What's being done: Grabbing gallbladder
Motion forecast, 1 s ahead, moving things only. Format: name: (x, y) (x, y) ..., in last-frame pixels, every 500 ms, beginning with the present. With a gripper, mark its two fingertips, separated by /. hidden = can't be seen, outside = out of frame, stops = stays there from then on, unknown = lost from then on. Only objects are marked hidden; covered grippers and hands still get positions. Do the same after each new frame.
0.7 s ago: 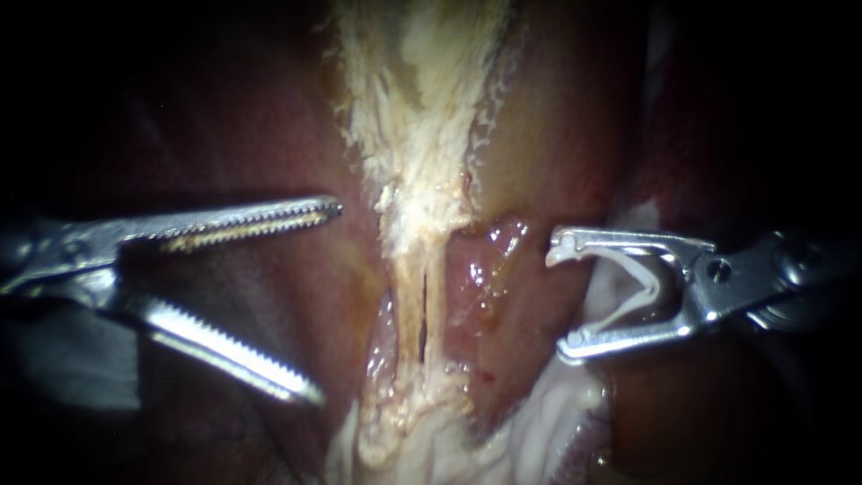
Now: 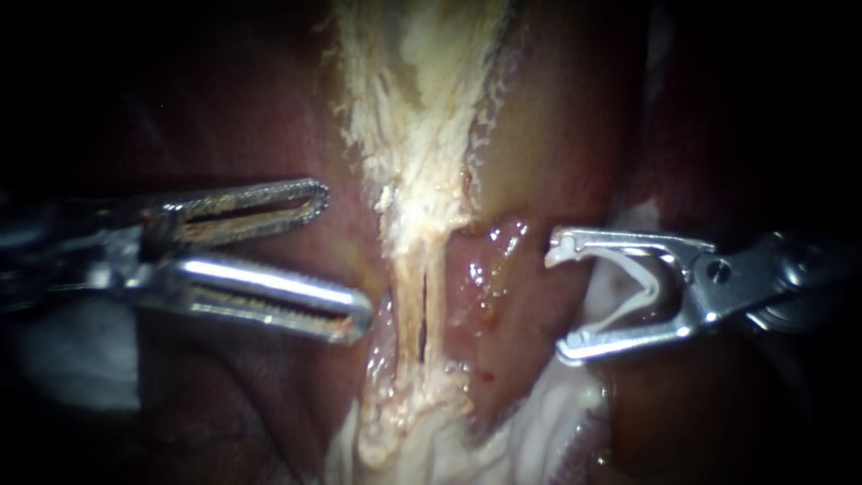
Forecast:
left gripper: (326, 195)/(368, 321) (389, 186)/(435, 263) (412, 192)/(426, 210)

